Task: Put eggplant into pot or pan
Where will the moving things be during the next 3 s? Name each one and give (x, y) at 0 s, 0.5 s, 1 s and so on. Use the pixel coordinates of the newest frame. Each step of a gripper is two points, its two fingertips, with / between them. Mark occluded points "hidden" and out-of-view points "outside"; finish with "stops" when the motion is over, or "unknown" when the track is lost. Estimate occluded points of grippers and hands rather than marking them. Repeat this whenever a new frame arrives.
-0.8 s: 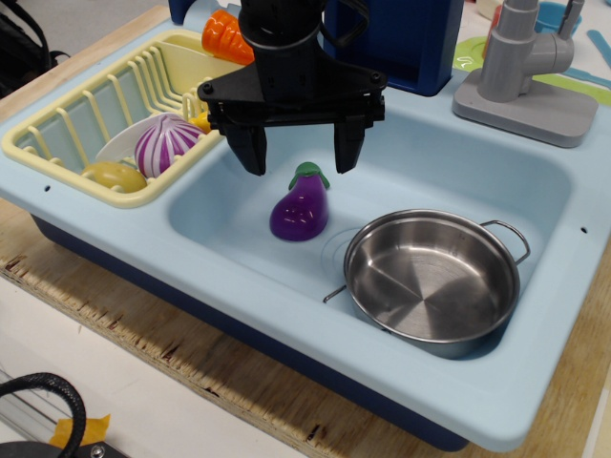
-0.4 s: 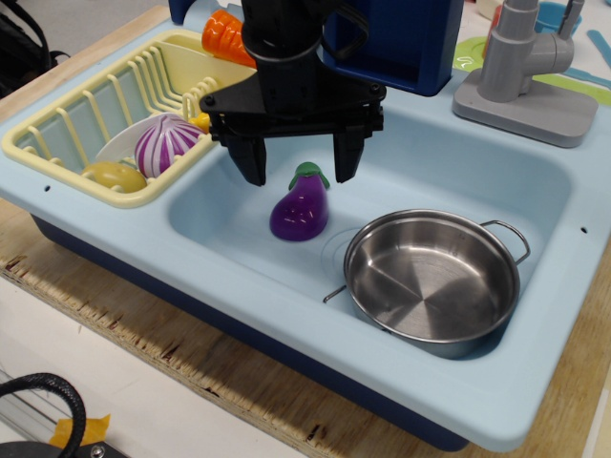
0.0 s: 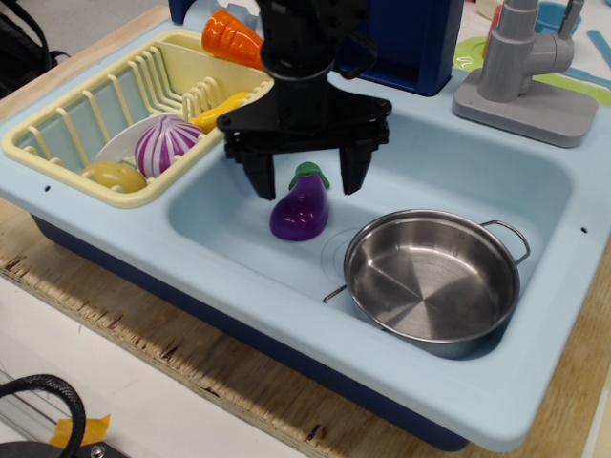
purple toy eggplant: (302, 205) (310, 203) (320, 202) (321, 203) (339, 180) (376, 175) (426, 234)
black robot gripper: (268, 198)/(350, 192) (279, 207)/(358, 201) (291, 212)/(360, 205) (292, 214)/(354, 208) (309, 192)/(374, 184) (341, 189)/(413, 177) (386, 245)/(463, 229)

